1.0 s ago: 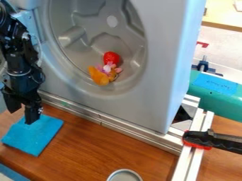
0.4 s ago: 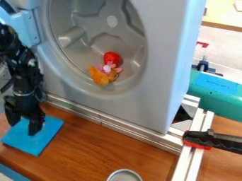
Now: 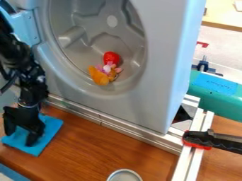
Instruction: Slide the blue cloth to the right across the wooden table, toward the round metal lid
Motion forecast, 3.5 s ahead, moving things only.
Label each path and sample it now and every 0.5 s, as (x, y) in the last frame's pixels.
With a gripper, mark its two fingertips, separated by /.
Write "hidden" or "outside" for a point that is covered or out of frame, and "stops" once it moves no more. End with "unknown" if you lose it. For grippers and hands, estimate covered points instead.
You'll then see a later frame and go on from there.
blue cloth: (33, 133) (38, 134) (65, 142) (75, 148) (76, 150) (77, 153) (78, 156) (78, 156)
black robot gripper: (9, 134)/(29, 145) (15, 139)/(34, 148) (42, 149)/(61, 156) (52, 154)/(71, 162) (48, 154)/(67, 163) (45, 154)/(63, 164) (42, 153)/(59, 165) (42, 153)/(59, 165)

